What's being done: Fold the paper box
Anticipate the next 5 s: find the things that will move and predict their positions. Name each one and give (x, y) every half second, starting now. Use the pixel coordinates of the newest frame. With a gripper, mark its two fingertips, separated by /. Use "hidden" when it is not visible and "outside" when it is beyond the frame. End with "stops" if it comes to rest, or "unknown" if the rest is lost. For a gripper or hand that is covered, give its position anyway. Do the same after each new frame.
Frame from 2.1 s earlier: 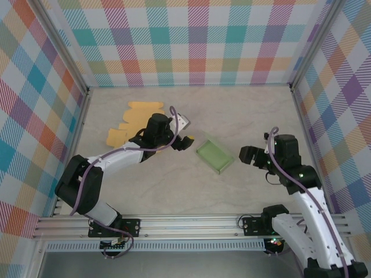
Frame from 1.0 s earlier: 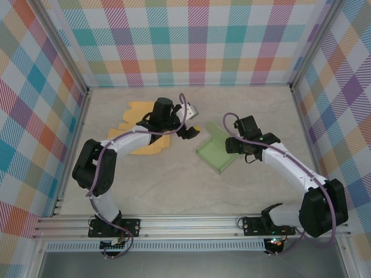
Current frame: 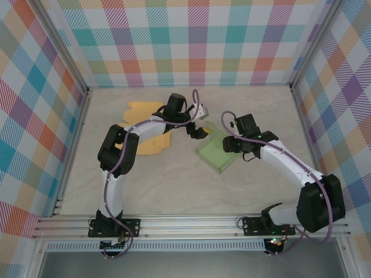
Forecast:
green paper box: (219, 149) (219, 147) (220, 146) (220, 146) (218, 145) (216, 144) (214, 143) (215, 142) (215, 141) (213, 140) (214, 136)
robot's left gripper: (205, 115)/(209, 131) (208, 120)/(210, 131) (209, 127)/(209, 129) (205, 130)/(205, 131) (198, 134)/(198, 136) (195, 134)/(195, 135) (195, 132)/(196, 134) (196, 131)/(197, 132) (198, 130)/(200, 132) (191, 129)/(196, 132) (194, 130)/(196, 131)
robot's right gripper: (227, 145)/(237, 144) (226, 144)/(237, 143) (226, 143)/(238, 142) (228, 136)/(249, 135) (241, 136)/(262, 138) (232, 145)/(248, 144) (233, 140)/(247, 138) (232, 135)/(238, 134) stops

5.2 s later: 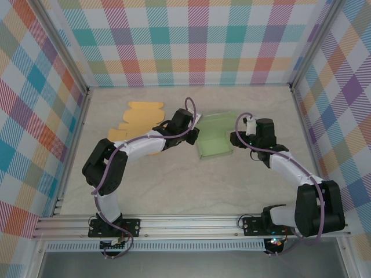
green paper box: (215, 135) (215, 135) (216, 134) (215, 135) (213, 133) (209, 131) (212, 126) (212, 125) (210, 132) (209, 136) (208, 136)
robot's left gripper: (194, 130)/(196, 131) (194, 131)/(195, 131) (196, 130)/(197, 130) (194, 129)/(198, 131) (193, 128)/(194, 128) (195, 124)/(195, 124) (198, 121)/(198, 121) (197, 124)/(197, 124) (194, 135)/(197, 135) (187, 139)/(197, 142) (185, 148)/(198, 153)
robot's right gripper: (232, 135)/(241, 134) (230, 127)/(241, 124) (227, 124)/(235, 122) (231, 124)/(234, 123) (231, 125)/(233, 125) (224, 127)/(226, 127) (225, 115)/(227, 115) (223, 121)/(225, 121) (222, 133)/(224, 133) (221, 137)/(223, 137) (220, 137)/(223, 136)

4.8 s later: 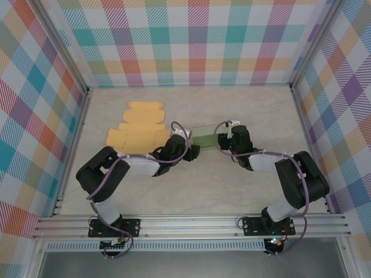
robot's left gripper: (185, 143)/(197, 146) (184, 150)/(198, 155) (179, 131)/(193, 135) (189, 123)/(199, 125) (188, 134)/(197, 137) (187, 134)/(197, 137) (177, 128)/(187, 130) (181, 135)/(188, 135) (183, 130)/(187, 130) (185, 125)/(189, 126) (185, 124)/(188, 124)
robot's right gripper: (220, 135)/(223, 135) (221, 136)/(225, 136) (221, 137)/(225, 136) (222, 137)/(227, 137) (225, 139)/(238, 138) (219, 133)/(234, 133) (215, 127)/(229, 128) (210, 131)/(221, 132) (214, 136)/(225, 139) (215, 129)/(223, 136) (214, 127)/(219, 133)

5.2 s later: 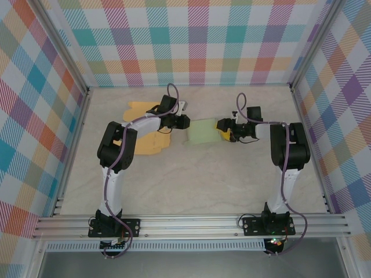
green paper box: (203, 131) (203, 131) (200, 128) (203, 142) (202, 145) (202, 147) (201, 149) (199, 147) (198, 145) (199, 145) (201, 148)
robot's left gripper: (185, 123)/(188, 124) (185, 123)/(188, 123) (184, 121)/(187, 121) (181, 134)/(188, 134) (176, 142)/(188, 142) (185, 142)/(189, 141) (185, 141)/(187, 140) (185, 139)/(185, 139) (179, 139)/(186, 138) (177, 134)/(189, 144) (182, 145)/(190, 166)
robot's right gripper: (214, 128)/(219, 134) (213, 130)/(220, 137) (213, 130)/(216, 134) (216, 139)/(219, 142) (220, 142)/(228, 146) (217, 132)/(226, 135) (214, 138)/(221, 144) (210, 140)/(217, 146) (206, 141)/(210, 144) (209, 138)/(212, 144) (210, 144)/(212, 150)

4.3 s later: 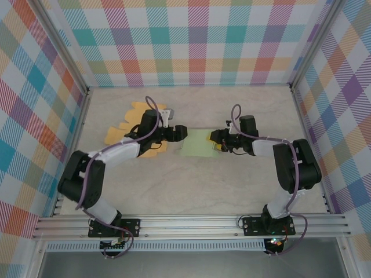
green paper box: (199, 143) (200, 147) (202, 150) (203, 153) (205, 155) (206, 157) stops
robot's left gripper: (175, 130)/(187, 131) (187, 146)/(196, 167) (180, 146)/(186, 166) (184, 149)/(186, 161) (185, 154)/(186, 162) (187, 159)/(187, 168) (188, 152)/(189, 166) (190, 144)/(191, 163) (180, 136)/(189, 148) (179, 135)/(189, 143) (182, 139)/(191, 147)
robot's right gripper: (208, 138)/(211, 143) (210, 142)/(212, 148) (210, 146)/(211, 153) (210, 147)/(212, 154) (210, 148)/(214, 159) (221, 143)/(229, 157) (230, 142)/(243, 151) (228, 147)/(241, 151) (221, 151)/(233, 148) stops

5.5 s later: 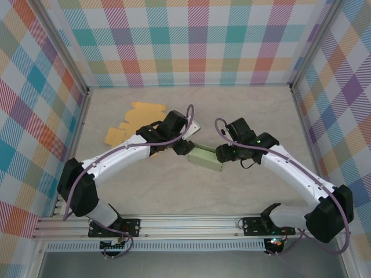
green paper box: (206, 158) (206, 157) (206, 157) (205, 157) (205, 157) (204, 154) (201, 149) (201, 150) (203, 157) stops
robot's left gripper: (181, 134)/(190, 144) (186, 133)/(192, 148) (189, 134)/(194, 148) (190, 137)/(193, 146) (192, 142)/(192, 142) (189, 140)/(191, 142) (181, 127)/(190, 135) (169, 132)/(178, 137) (191, 162)/(192, 163) (191, 154)/(196, 159) (182, 147)/(191, 168)
robot's right gripper: (220, 155)/(232, 151) (220, 156)/(233, 153) (221, 156)/(231, 153) (223, 155)/(229, 154) (225, 153)/(226, 153) (222, 150)/(223, 150) (221, 148)/(221, 148) stops

